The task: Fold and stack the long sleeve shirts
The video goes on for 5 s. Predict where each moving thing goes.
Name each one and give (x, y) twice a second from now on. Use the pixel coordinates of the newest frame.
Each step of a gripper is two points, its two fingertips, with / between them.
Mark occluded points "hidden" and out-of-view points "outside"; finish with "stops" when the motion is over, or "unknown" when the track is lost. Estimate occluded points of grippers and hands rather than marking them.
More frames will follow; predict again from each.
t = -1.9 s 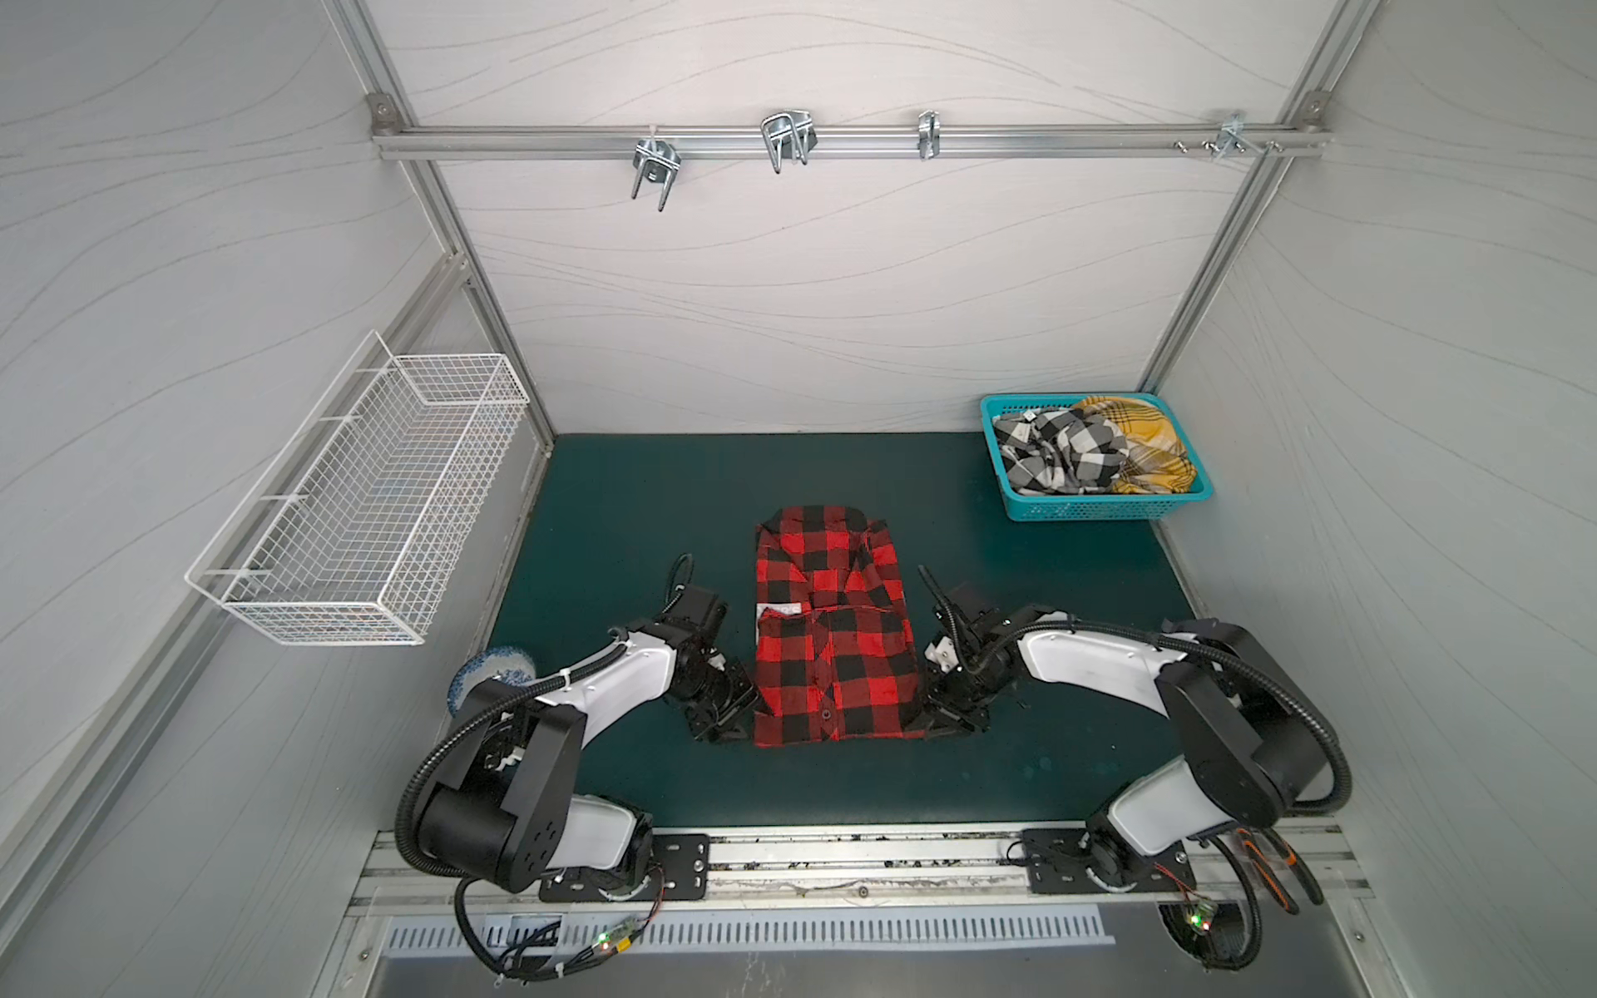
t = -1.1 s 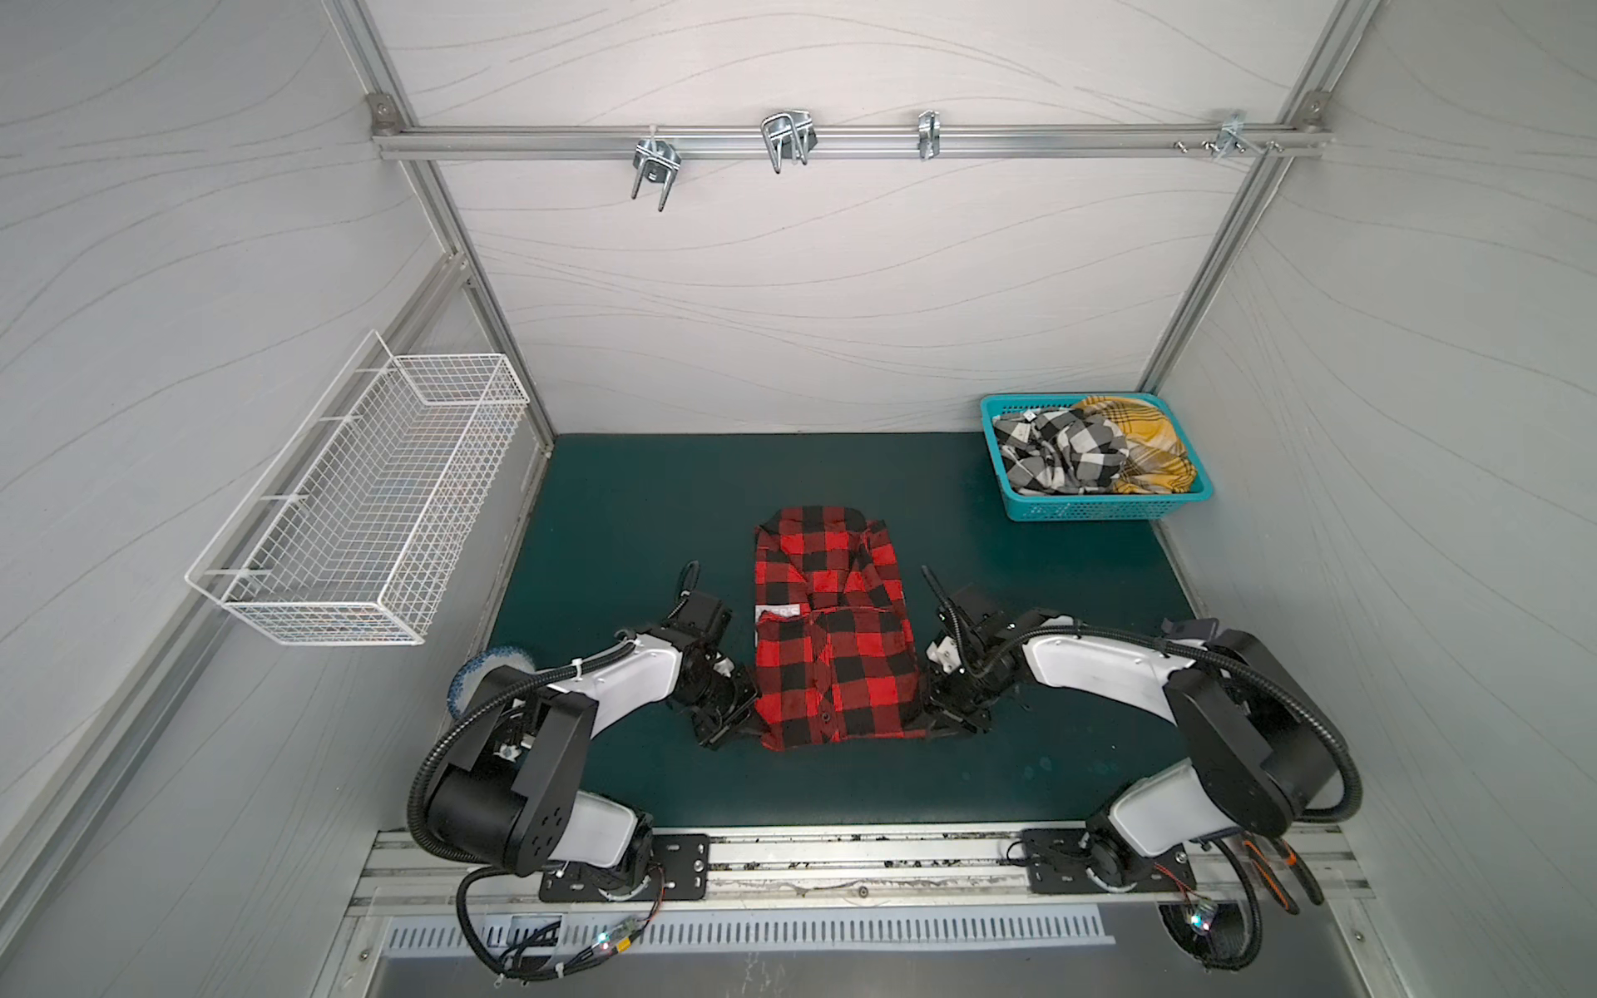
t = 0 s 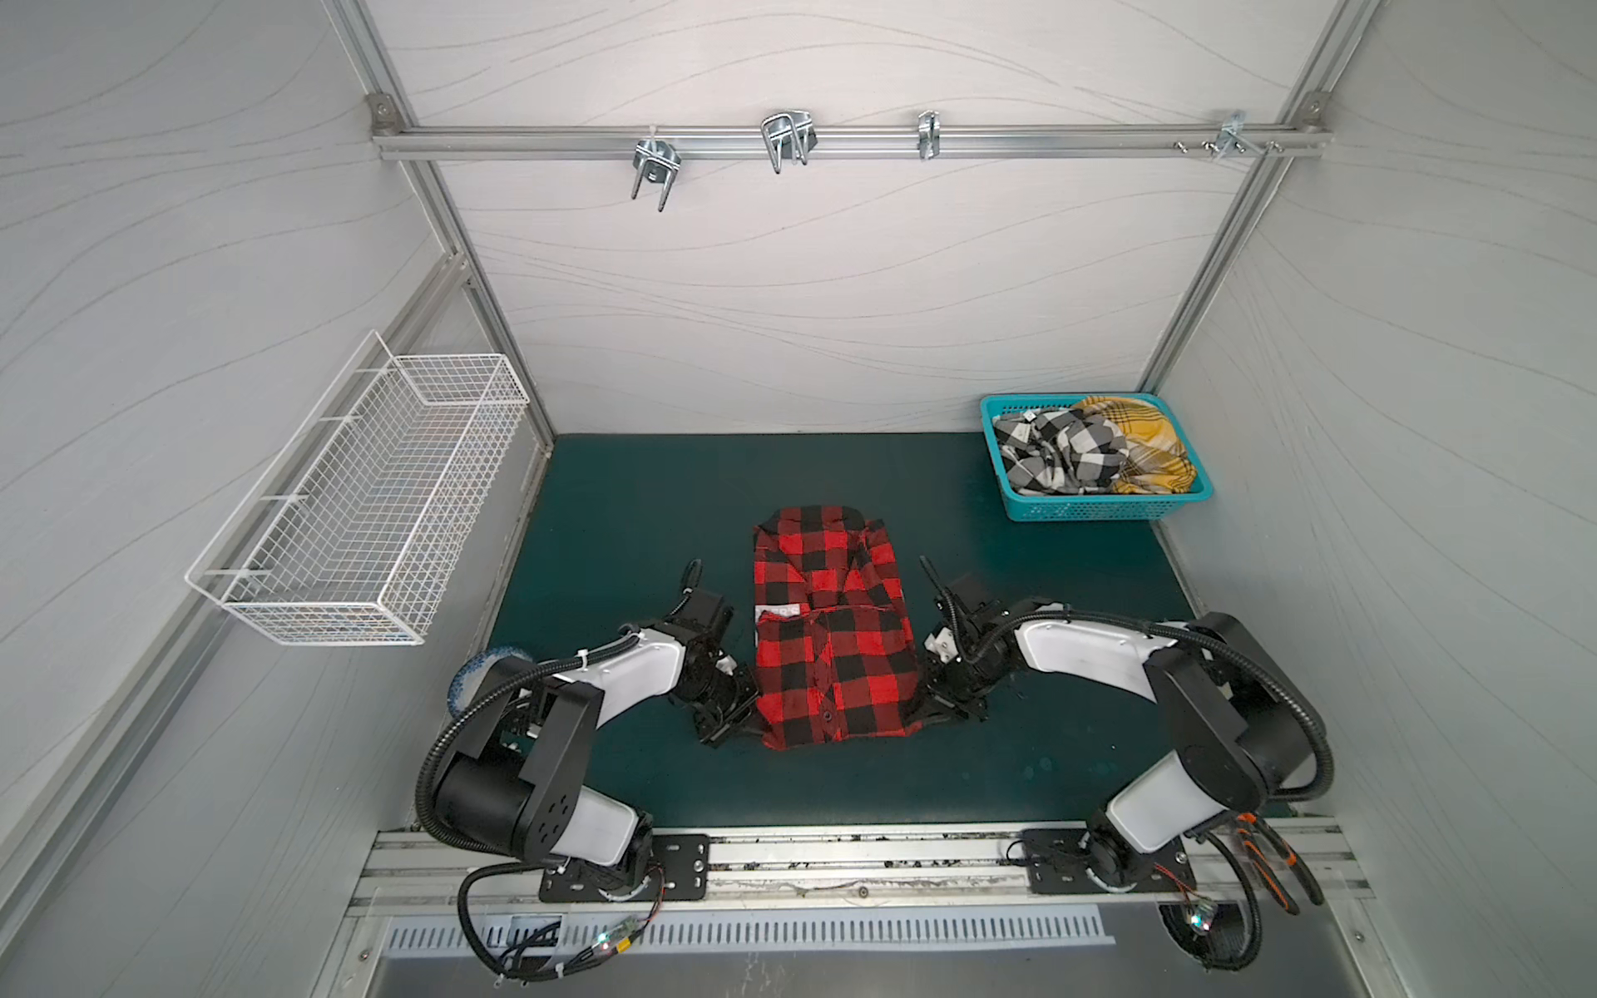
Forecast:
red and black plaid shirt: (833, 631) (841, 637) (848, 644) (854, 612) (846, 584) (849, 589) (850, 614) (851, 629) stops
left gripper: (761, 734)/(769, 729) (763, 723)/(771, 717) (765, 713)/(773, 706) (765, 591)/(774, 580) (740, 518)/(766, 494) (775, 547)/(805, 532) (784, 548)/(813, 533) (777, 562)/(806, 548) (780, 643)/(806, 630) (781, 640)/(805, 628) (774, 577)/(792, 565)
right gripper: (906, 716)/(913, 724) (925, 700)/(932, 709) (943, 685)/(951, 694) (931, 568)/(943, 579) (899, 499)/(928, 519) (895, 556)/(920, 568) (903, 590)/(927, 603) (906, 591)/(930, 603) (895, 577)/(914, 585) (880, 575)/(899, 583) (840, 632)/(863, 642)

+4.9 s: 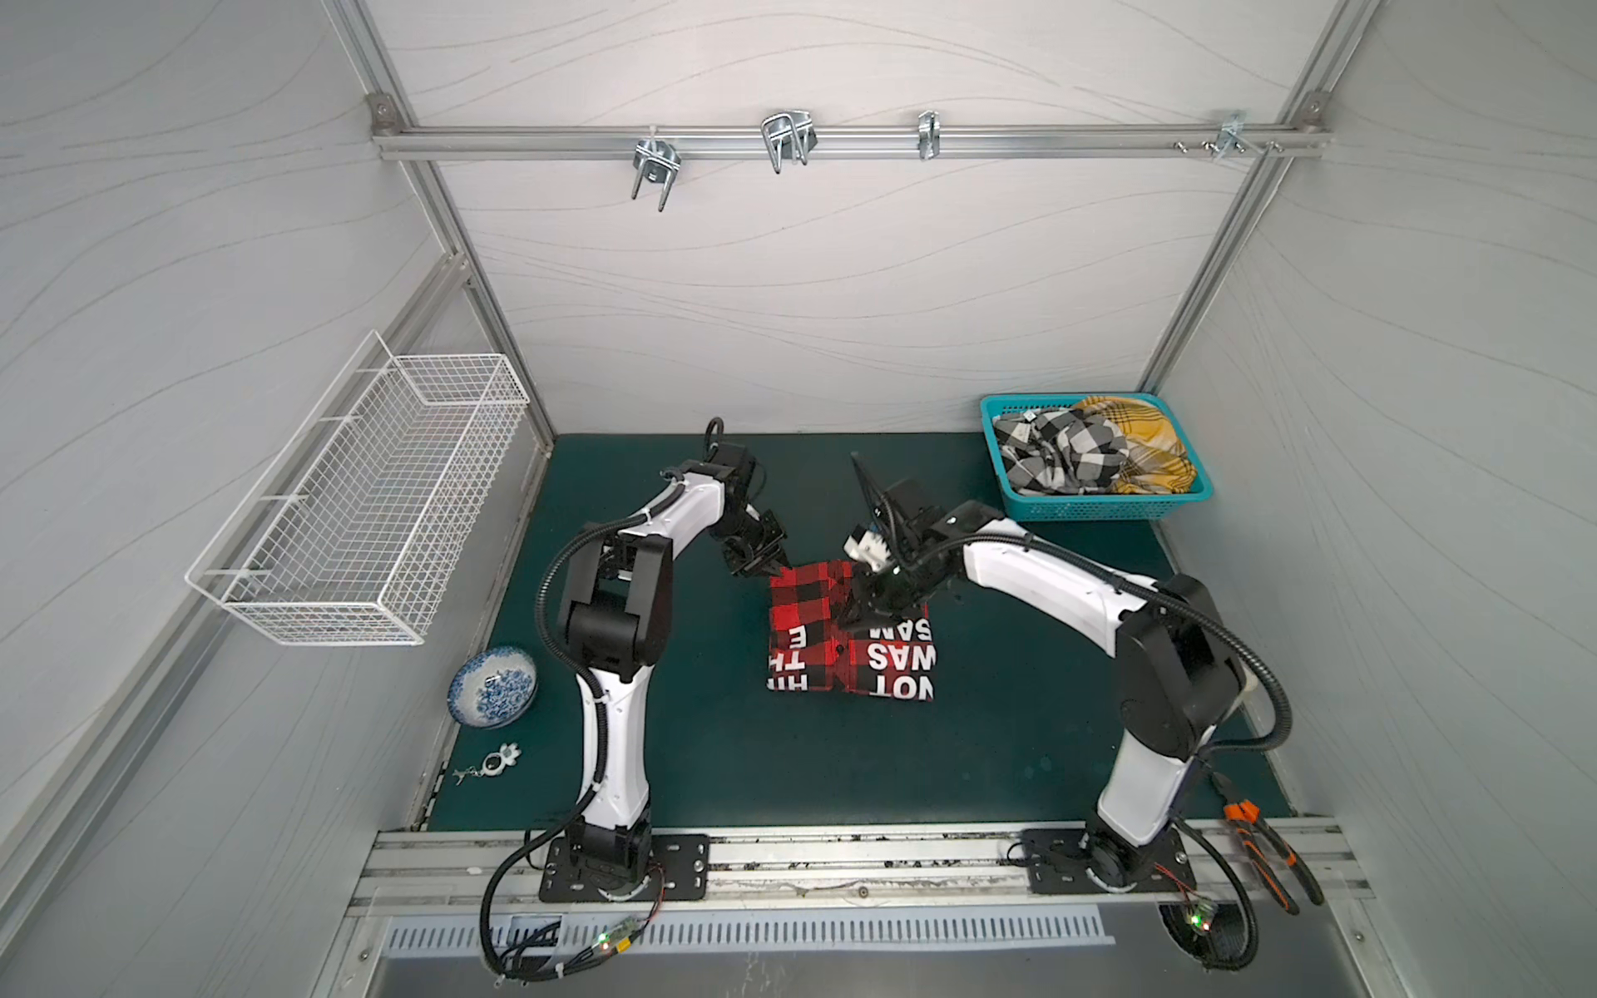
red and black plaid shirt: (851, 629) (848, 634) (849, 634) (850, 634) (851, 634) (851, 634) (849, 642) (848, 660) stops
left gripper: (771, 576)/(791, 564) (783, 581)/(798, 571) (779, 616)/(796, 605) (773, 662)/(792, 650) (775, 661)/(799, 650) (770, 616)/(791, 606) (771, 614)/(789, 606) (773, 598)/(794, 589) (786, 610)/(804, 602) (787, 600)/(806, 592) (784, 632)/(806, 621)
right gripper: (838, 621)/(863, 631) (846, 676)/(863, 684) (863, 676)/(881, 684) (890, 673)/(908, 682) (901, 647)/(920, 657) (899, 607)/(917, 615) (900, 615)/(916, 622) (901, 599)/(922, 608) (889, 600)/(907, 608) (890, 589)/(909, 597) (851, 610)/(871, 618)

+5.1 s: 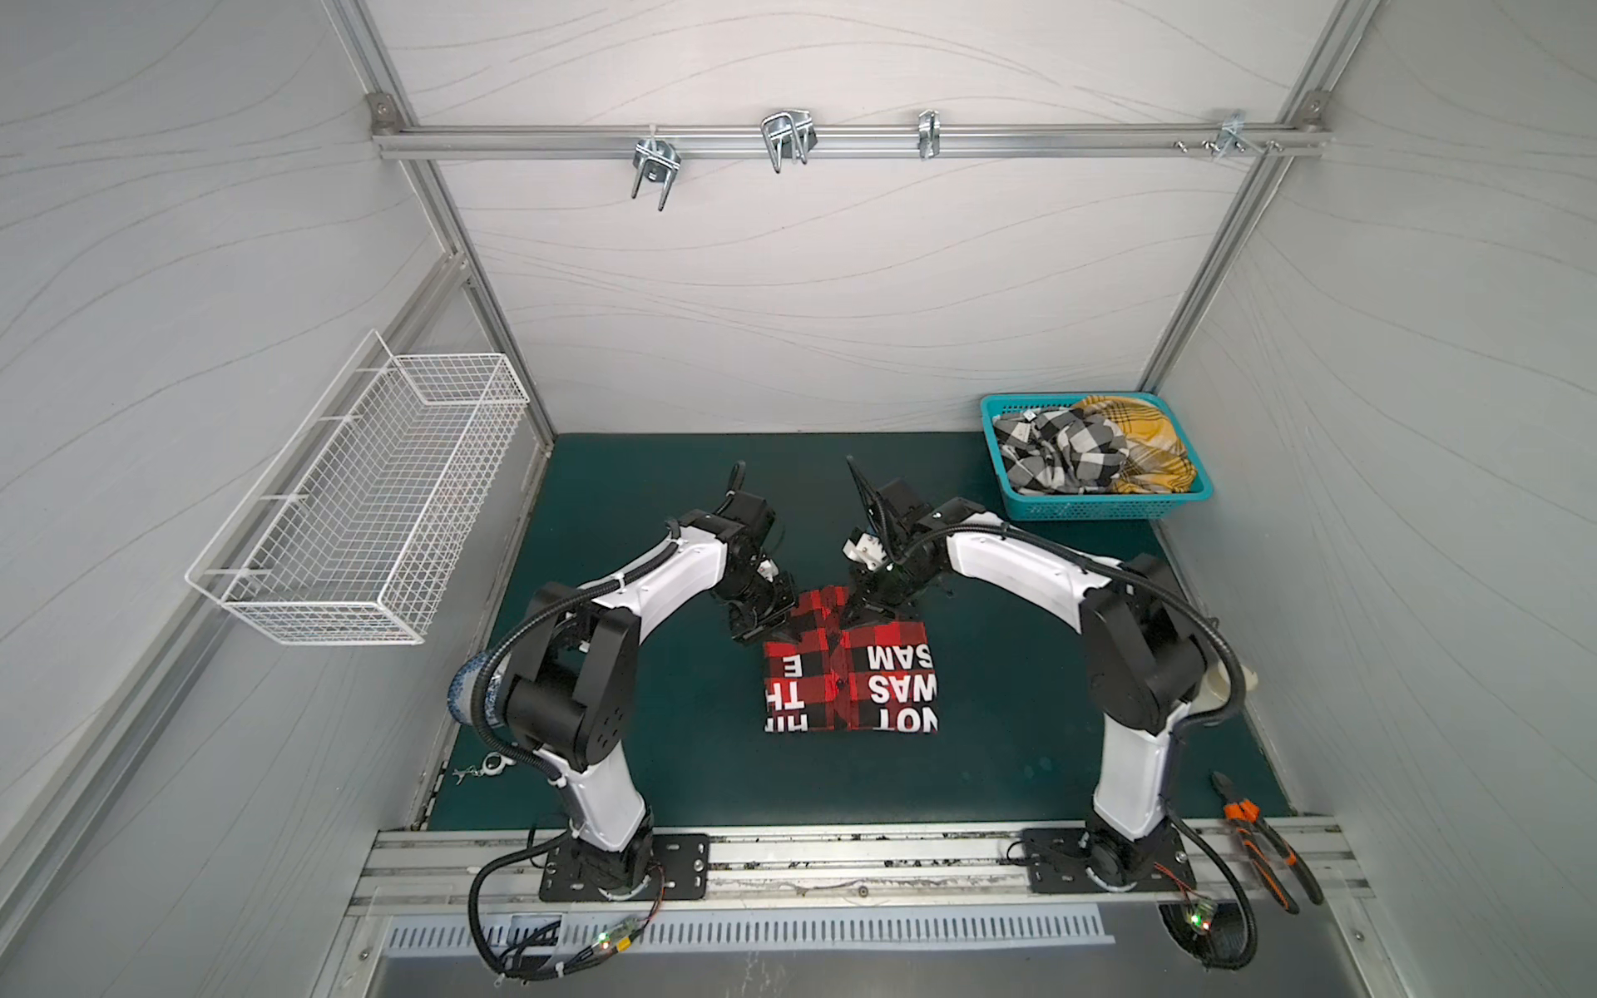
left gripper: (783, 641)/(806, 629) (786, 648)/(806, 638) (782, 670)/(802, 662) (779, 694)/(798, 686) (772, 646)/(792, 636) (717, 622)/(745, 608) (733, 621)/(759, 609) (769, 623)/(790, 615) (785, 596)/(807, 586) (801, 661)/(821, 654) (785, 629)/(805, 616)
right gripper: (841, 616)/(861, 624) (843, 623)/(863, 631) (853, 651)/(872, 658) (863, 681)/(881, 686) (867, 650)/(889, 657) (908, 624)/(931, 635) (907, 611)/(929, 620) (894, 601)/(914, 607) (901, 602)/(921, 609) (903, 684)/(923, 691) (903, 641)/(925, 652)

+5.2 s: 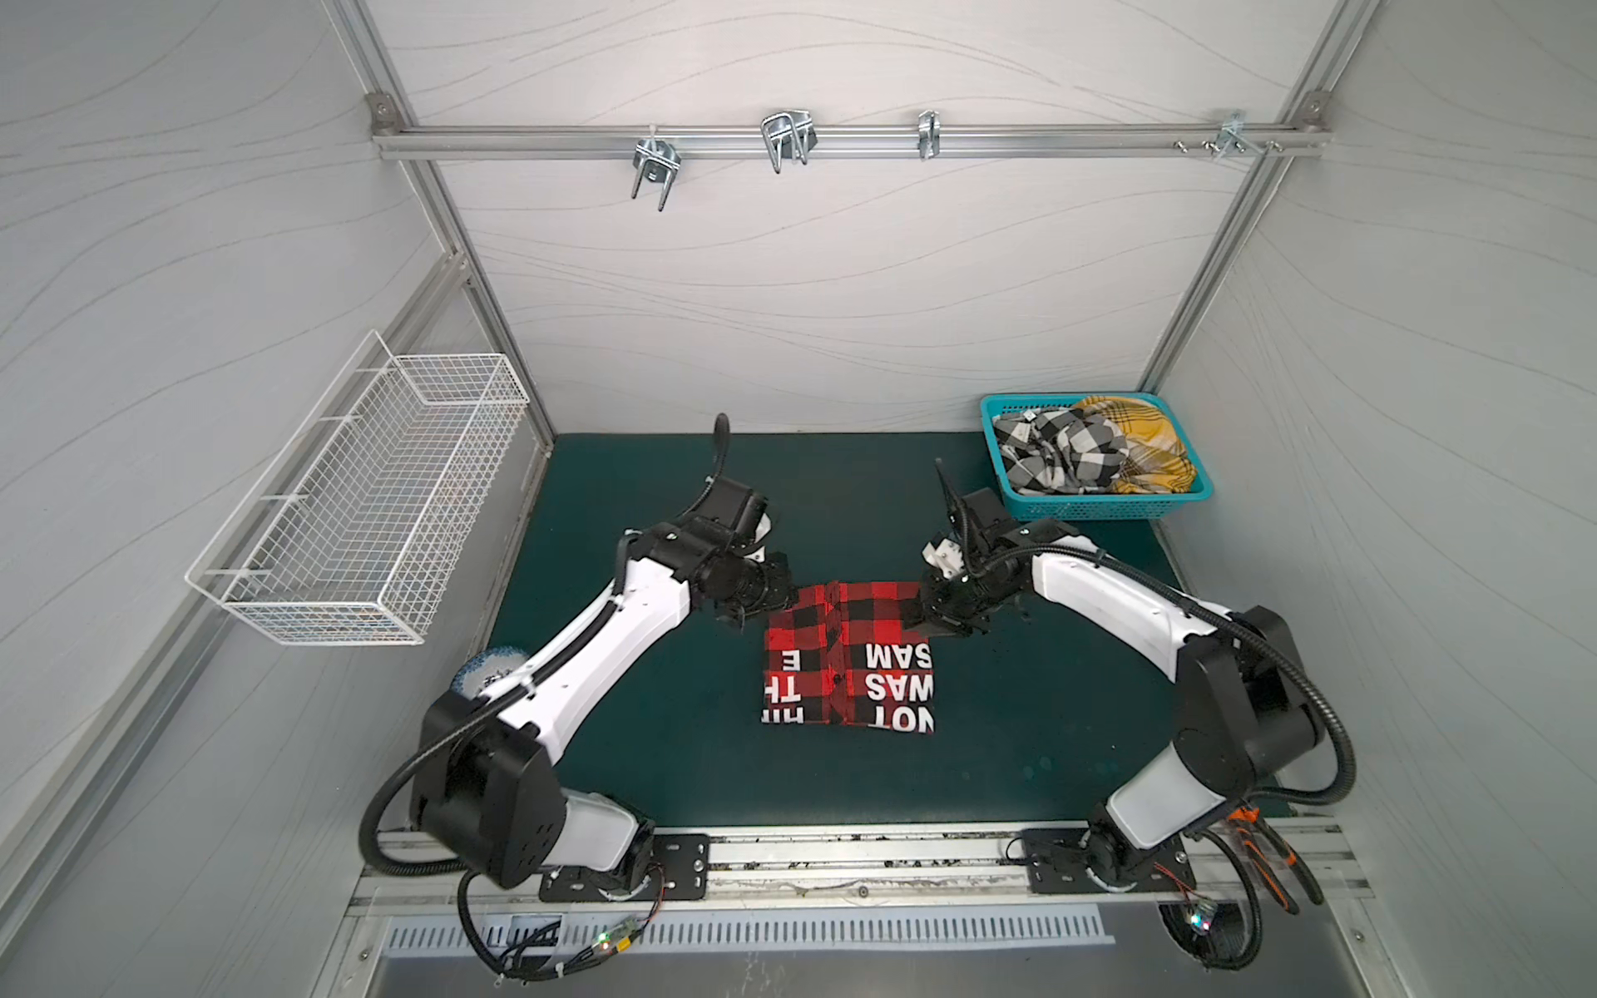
red and black plaid shirt: (846, 659) (846, 659) (846, 658) (847, 655) (847, 652) (802, 618) (675, 610) (696, 624) (764, 639) (764, 634) (823, 666)
left gripper: (779, 616)/(798, 601) (763, 638)/(779, 603) (754, 655)/(769, 604) (771, 644)/(788, 610) (783, 629)/(795, 615) (749, 592)/(759, 579) (694, 559)/(704, 550) (749, 569)/(760, 562) (804, 595)/(820, 586) (726, 616)/(751, 604) (781, 636)/(803, 621)
right gripper: (903, 624)/(926, 636) (902, 629)/(922, 639) (901, 633)/(918, 641) (901, 631)/(918, 639) (902, 628)/(920, 636) (912, 613)/(930, 623) (930, 629)/(944, 641) (938, 630)/(953, 646) (917, 622)/(936, 639) (826, 616)/(846, 626) (868, 611)/(888, 621)

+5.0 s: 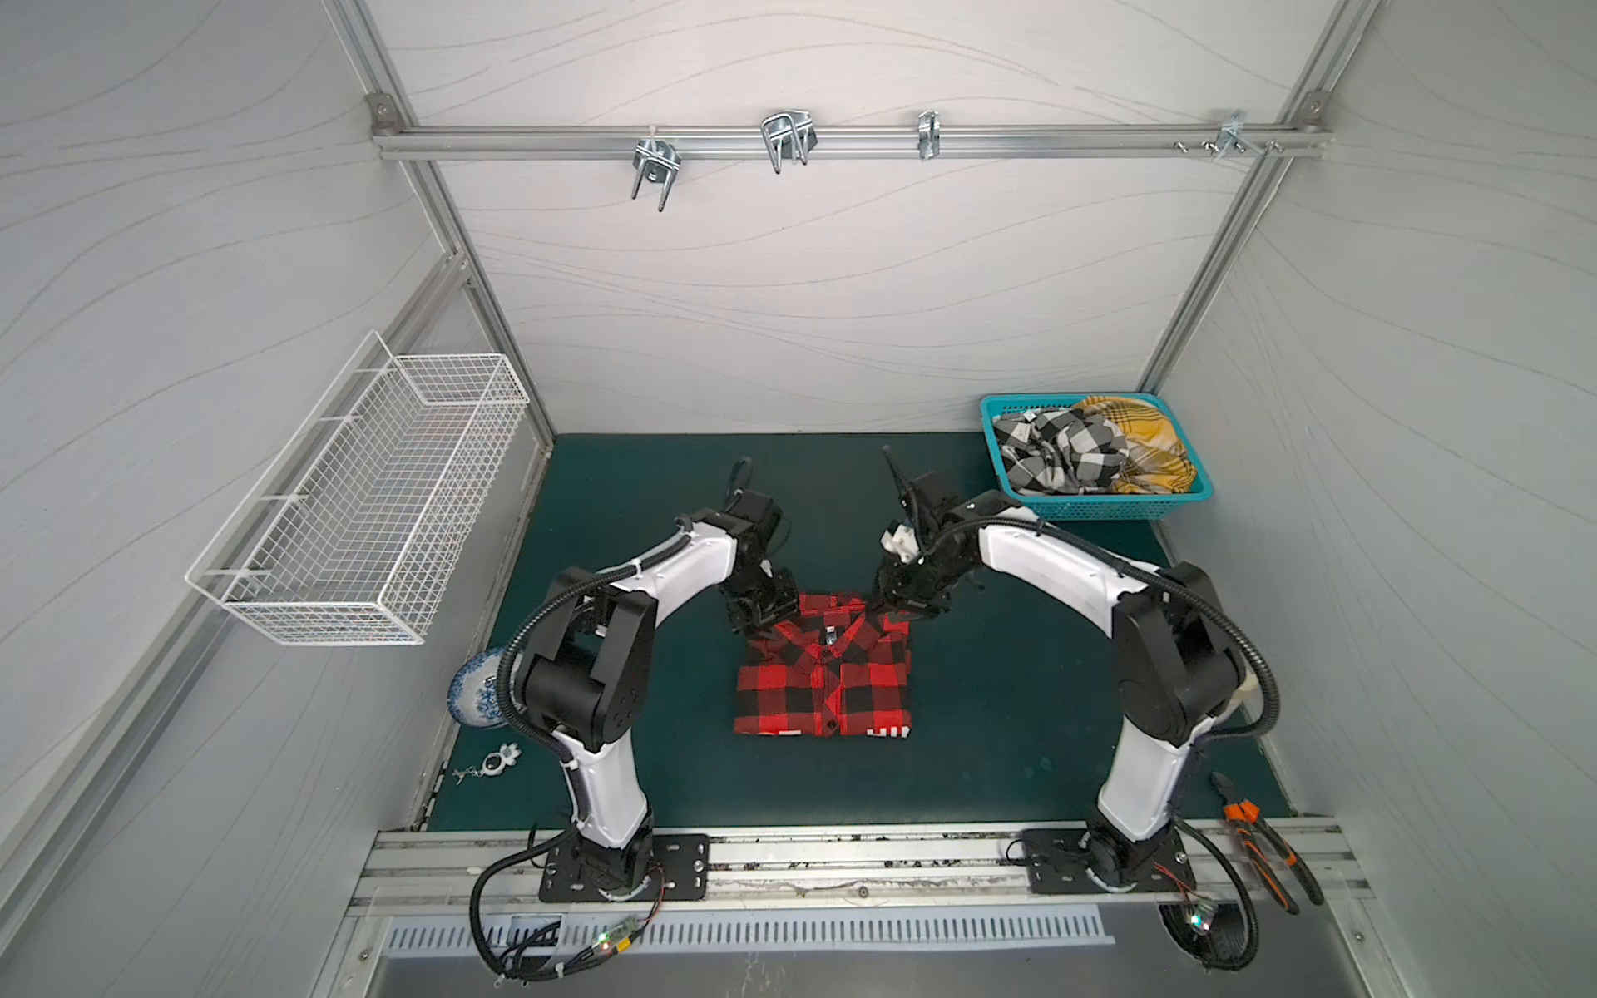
left gripper: (781, 636)/(803, 621) (771, 596)/(794, 589) (767, 595)/(789, 585) (763, 595)/(784, 582) (759, 594)/(779, 579) (787, 690)/(809, 675) (776, 691)/(794, 676) (769, 628)/(789, 615) (784, 617)/(802, 606) (785, 599)/(805, 589) (795, 625)/(815, 616)
right gripper: (868, 611)/(888, 621) (861, 599)/(881, 604) (859, 591)/(879, 597) (858, 584)/(878, 590) (856, 576)/(876, 584) (889, 623)/(911, 633) (898, 664)/(916, 674) (894, 605)/(913, 615) (879, 614)/(898, 620) (872, 607)/(891, 613) (866, 624)/(885, 630)

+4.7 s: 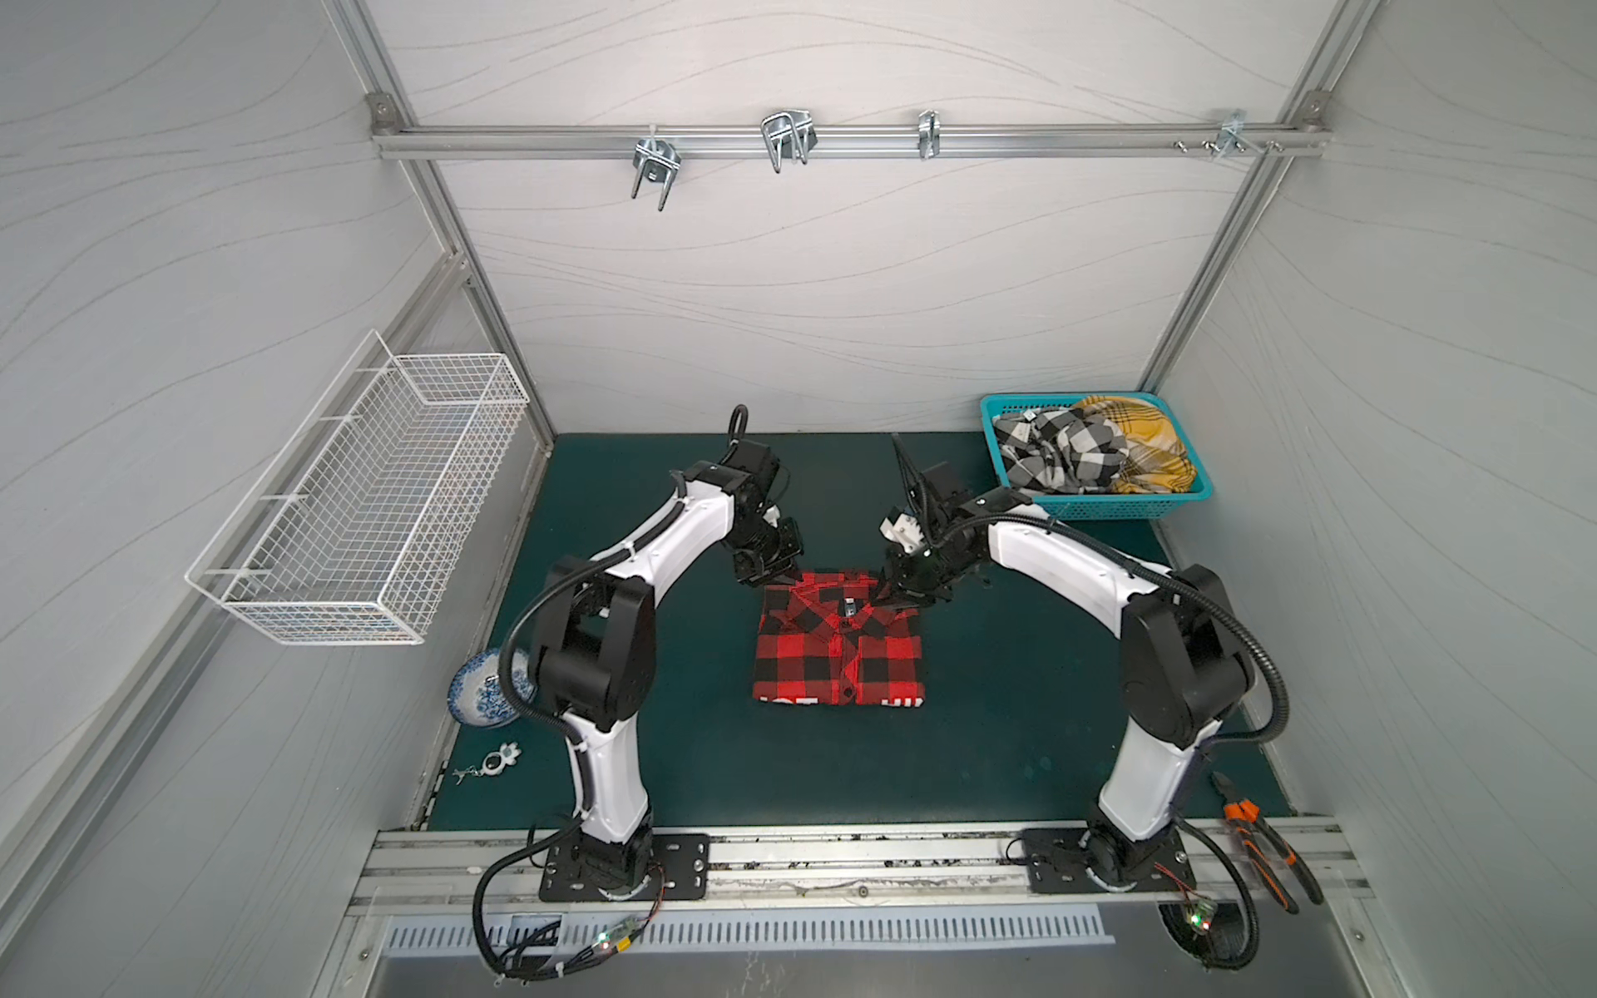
left gripper: (781, 589)/(803, 579) (803, 649)/(823, 641) (784, 624)/(804, 614) (774, 604)/(793, 594) (771, 587)/(789, 578) (770, 579)/(788, 571) (764, 573)/(784, 561) (735, 590)/(762, 567) (722, 646)/(748, 618) (731, 659)/(754, 629) (754, 659)/(774, 629)
right gripper: (871, 599)/(891, 606) (863, 641)/(881, 646) (883, 620)/(900, 627) (893, 601)/(910, 609) (896, 584)/(914, 592) (897, 578)/(915, 585) (903, 581)/(922, 589) (926, 606)/(950, 620) (939, 650)/(962, 666) (936, 641)/(953, 659) (933, 639)/(951, 656)

